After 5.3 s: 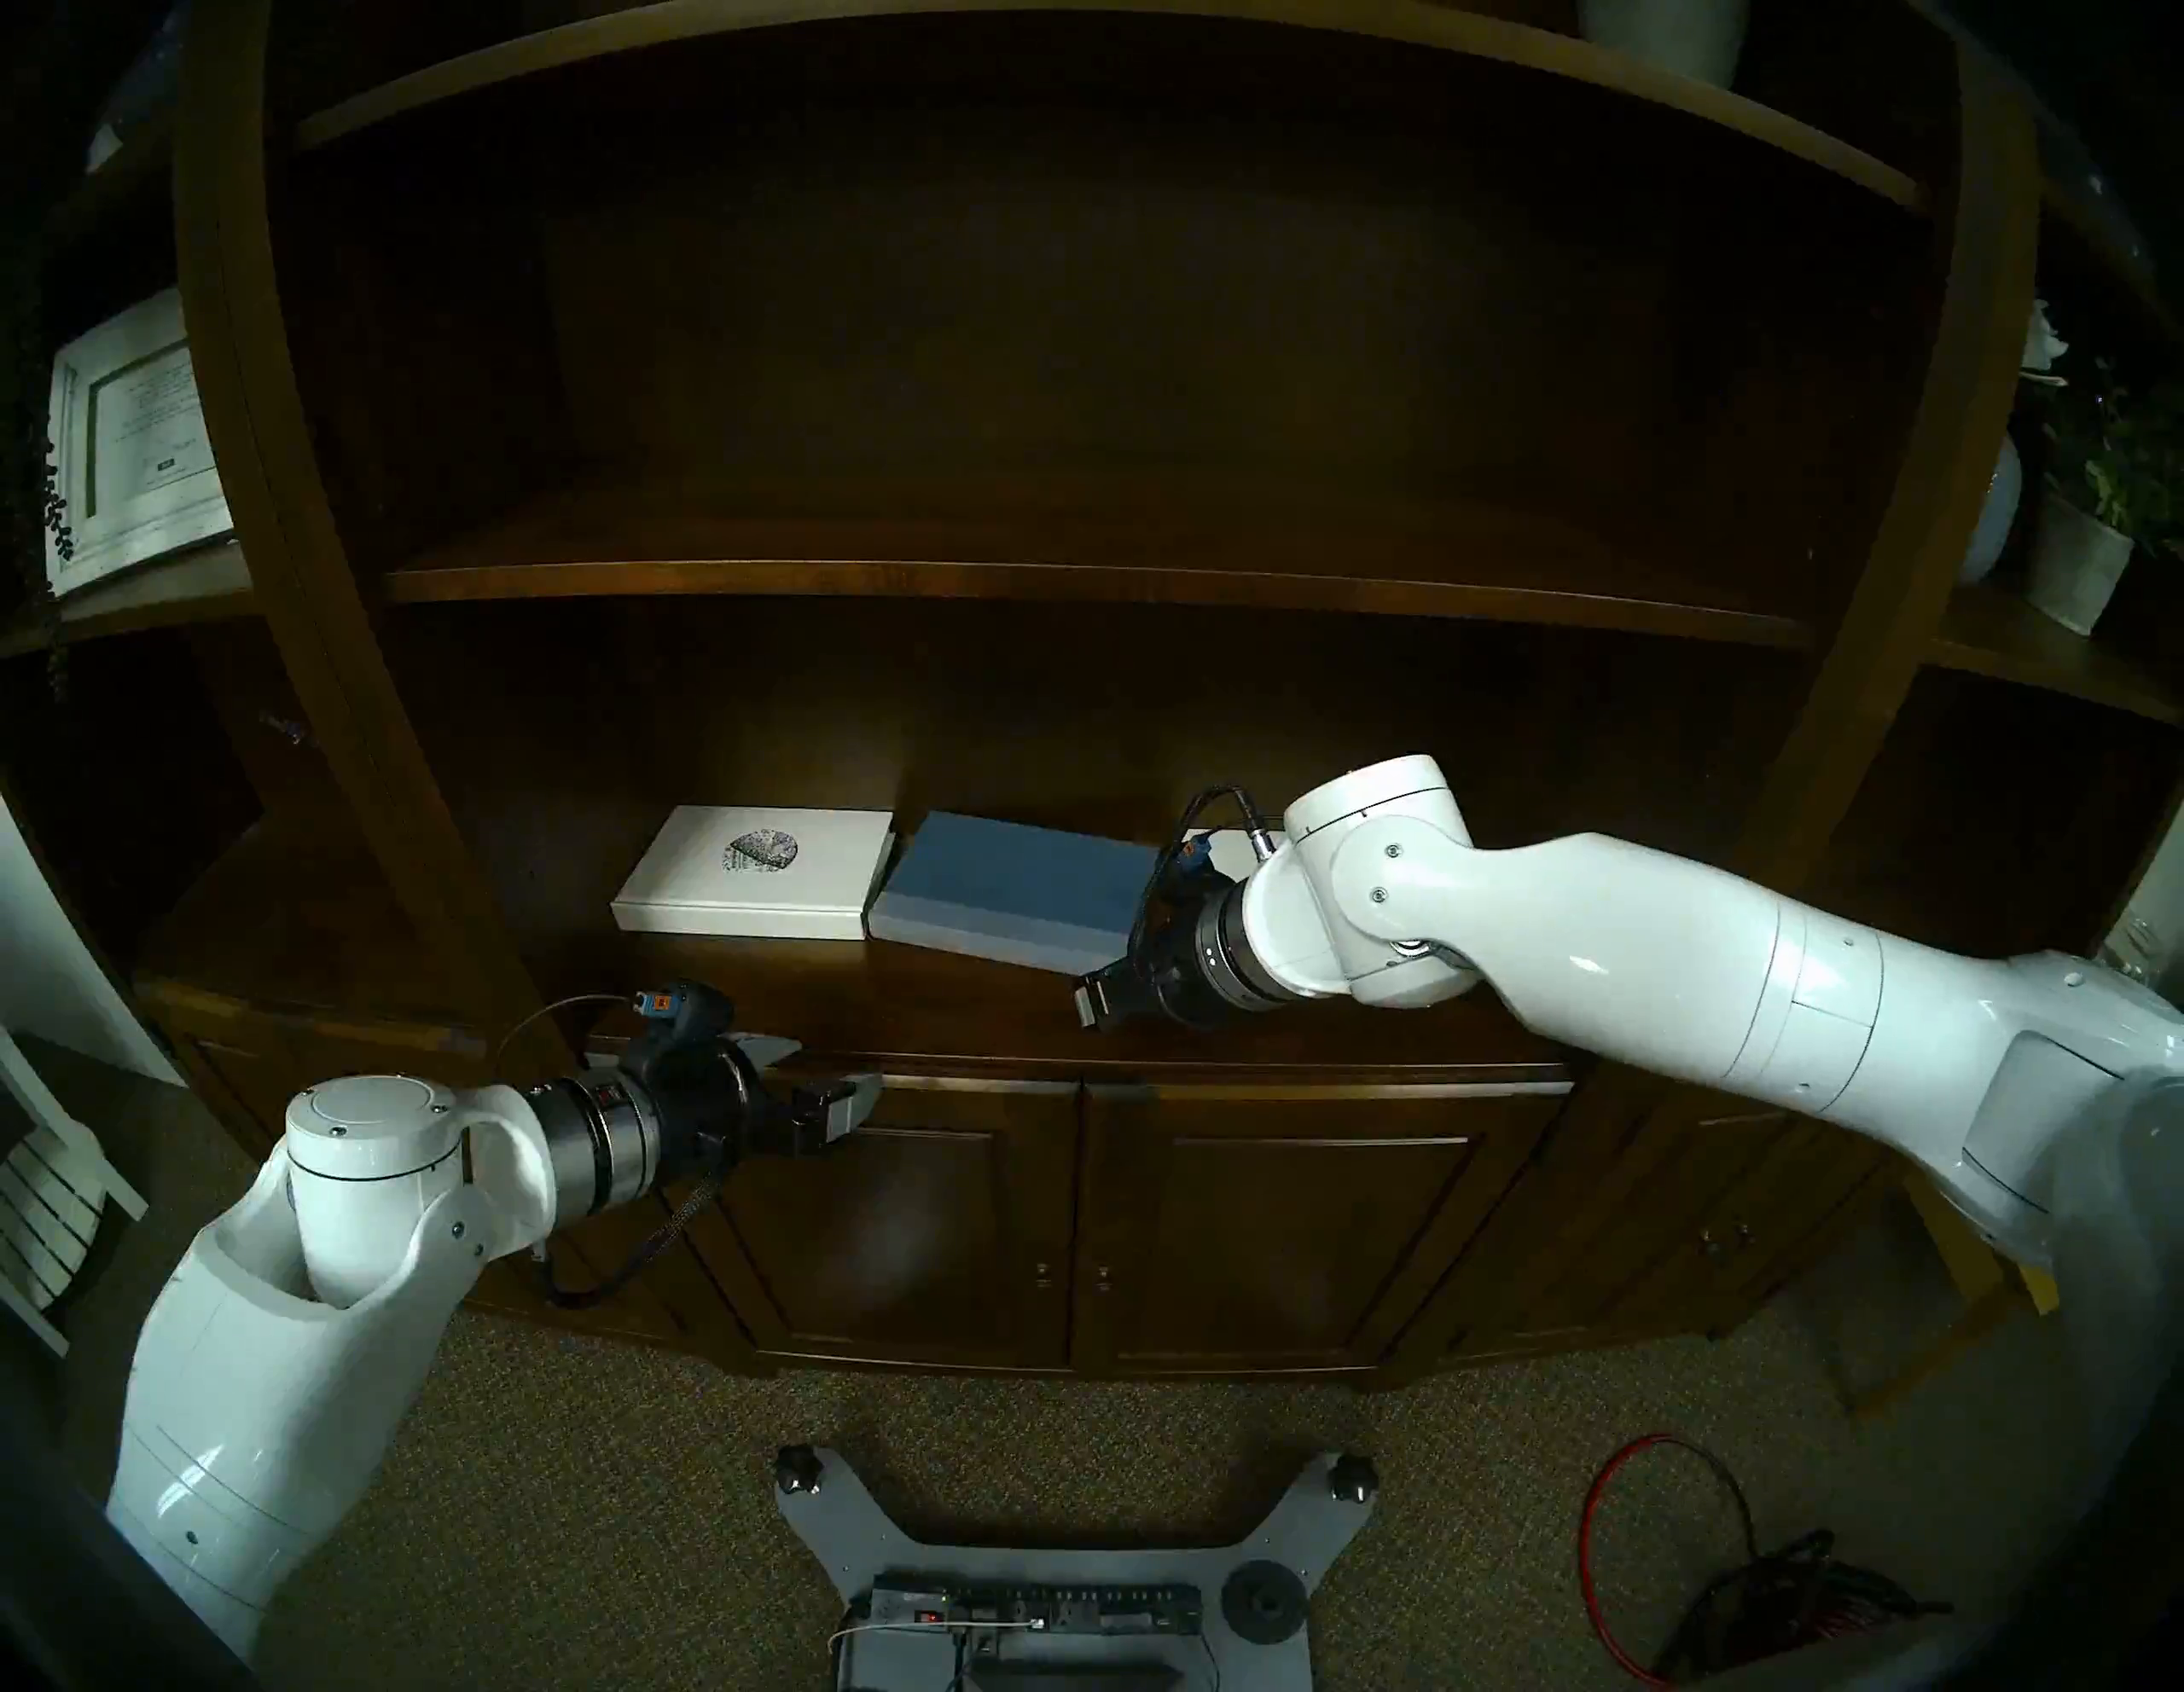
robot's right gripper: [1192, 982]/[1100, 1006] [1156, 973]/[1069, 996] [1147, 949]/[1065, 987] [1145, 921]/[1065, 972] [1168, 898]/[1090, 950] [1180, 892]/[1101, 942] [1195, 871]/[1107, 913] [1228, 964]/[1136, 1004] [1263, 1043]/[1166, 1087] [1358, 1094]/[1260, 1132] [1484, 1005]/[1384, 1026]

